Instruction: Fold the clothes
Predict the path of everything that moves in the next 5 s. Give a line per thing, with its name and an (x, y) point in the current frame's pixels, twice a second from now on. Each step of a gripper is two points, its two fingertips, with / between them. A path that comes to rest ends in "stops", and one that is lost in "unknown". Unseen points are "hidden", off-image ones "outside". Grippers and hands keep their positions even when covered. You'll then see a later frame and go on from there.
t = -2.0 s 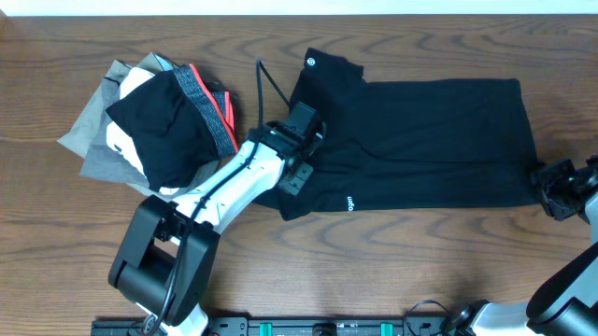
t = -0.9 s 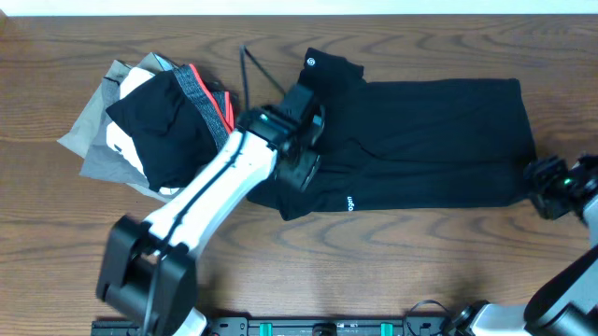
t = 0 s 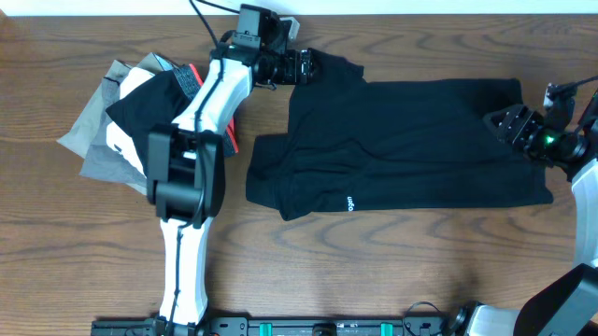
robot's left gripper: (299, 59)/(326, 61) (298, 54)/(323, 58) (331, 70)/(338, 72) (323, 75)/(325, 76) (331, 122)/(333, 123) (320, 119)/(340, 130) (310, 122)/(328, 130) (314, 87)/(339, 102) (299, 88)/(323, 100) (305, 92)/(321, 100) (315, 89)/(316, 90)
robot's right gripper: (486, 118)/(506, 134) (478, 136)/(498, 151) (476, 139)/(498, 153) (477, 139)/(498, 152) (477, 133)/(498, 145) (480, 125)/(502, 137) (480, 122)/(504, 135) (481, 120)/(505, 132) (480, 123)/(503, 135) stops

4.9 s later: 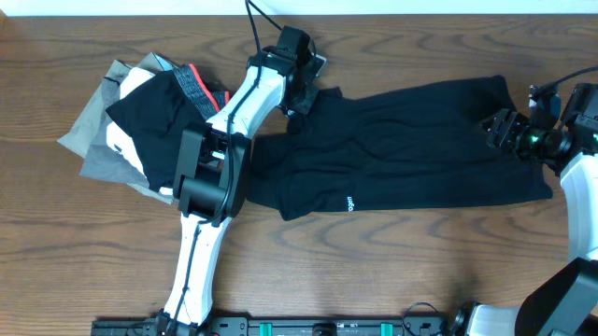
black t-shirt: (404, 150) (404, 150) (407, 155) (407, 155) (407, 155) (407, 156) (408, 159) (409, 164) (406, 167) (403, 170) (401, 172)
robot's left gripper: (314, 93)/(315, 94) (326, 63)/(327, 63) (351, 126)/(352, 127) (345, 130)/(346, 131) (345, 131)/(346, 132) (345, 130)/(346, 131) (345, 130)/(346, 131) (333, 147)/(334, 147) (324, 158)/(326, 160) (311, 163)/(322, 171) (299, 155)/(319, 170)
robot's right gripper: (479, 126)/(501, 138) (481, 124)/(504, 137) (490, 110)/(515, 122) (496, 88)/(521, 102) (486, 68)/(510, 81) (480, 86)/(484, 88) (521, 81)/(521, 81) (539, 98)/(539, 98) (545, 135)/(545, 135) (539, 149)/(554, 154) (527, 130)/(561, 144)

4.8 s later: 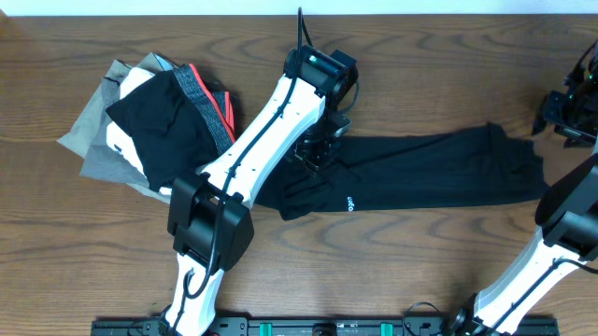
robot's left gripper: (306, 156)/(325, 172) (277, 122)/(305, 137) (266, 110)/(305, 128) (283, 107)/(317, 122) (302, 160)/(324, 171) (303, 182)/(311, 186) stops
robot's right gripper: (534, 133)/(565, 145) (500, 122)/(522, 134) (511, 145)/(511, 145) (528, 141)/(544, 151) (510, 153)/(520, 160) (527, 165)/(527, 165) (516, 149)/(531, 161) (512, 162)/(512, 162) (551, 159)/(551, 159) (541, 149)/(554, 161) (506, 138)/(521, 149)

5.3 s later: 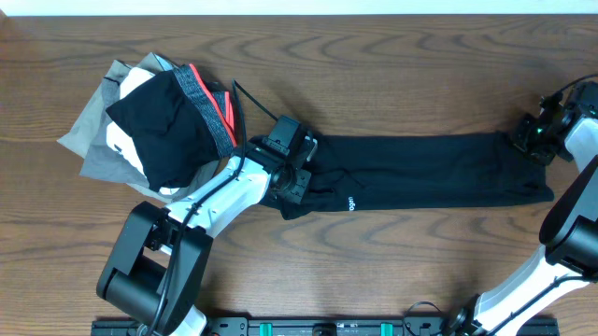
robot's right gripper: (508, 140)/(512, 143) (501, 139)/(518, 152) (510, 147)/(510, 147) (507, 135)/(519, 143) (499, 143)/(499, 144) (513, 151)/(513, 151) (522, 144)/(524, 145) (506, 138)/(515, 144) (517, 145)/(517, 145) (541, 147)/(541, 147) (559, 160)/(562, 163)

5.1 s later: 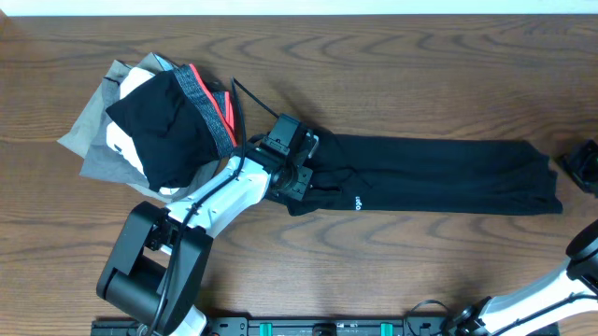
black t-shirt: (406, 174) (406, 174) (406, 174) (406, 174) (406, 174) (407, 173) (436, 159) (403, 166) stops
robot's left gripper: (306, 174)/(313, 177) (303, 137)/(331, 150) (296, 115)/(329, 133) (292, 121)/(325, 139) (284, 121)/(320, 143) (277, 119)/(315, 141) (243, 111)/(287, 134) (241, 113)/(286, 136) (247, 122)/(289, 141) (284, 143)/(320, 153) (285, 141)/(321, 151)
robot's right gripper: (559, 159)/(570, 171) (552, 167)/(572, 187) (530, 168)/(548, 182) (534, 162)/(562, 182) (530, 171)/(543, 179) (538, 161)/(539, 161) (532, 108)/(532, 108) (432, 136)/(438, 136) (428, 129)/(440, 130) (433, 157)/(433, 157) (365, 150)/(365, 150)

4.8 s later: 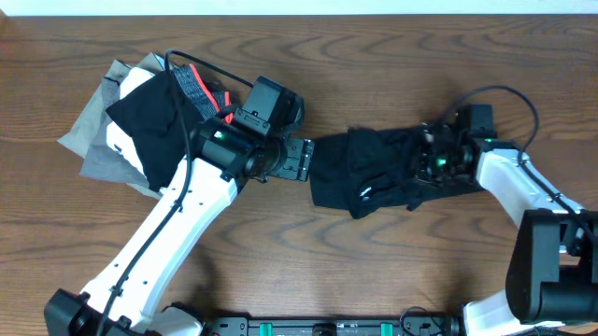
black t-shirt: (402, 167) (402, 167) (404, 167) (415, 166) (418, 166) (343, 163) (326, 170) (335, 177) (334, 177) (332, 173) (340, 172)
robot's left gripper: (285, 144)/(321, 154) (283, 142)/(324, 153) (321, 163)/(359, 164) (358, 160)/(388, 159) (380, 176)/(381, 176) (308, 156)/(309, 156) (344, 141)/(345, 141) (367, 168)/(389, 181) (325, 131)/(361, 149) (298, 174)/(330, 188) (291, 191)/(322, 205)
robot's right gripper: (401, 171)/(401, 171) (382, 126)/(382, 126) (457, 109)/(472, 116) (468, 110)/(484, 116) (469, 110)/(484, 116) (468, 112)/(483, 118) (456, 116)/(471, 121) (454, 120)/(469, 125) (432, 116)/(452, 121) (364, 146)/(383, 143) (401, 152)/(403, 152)

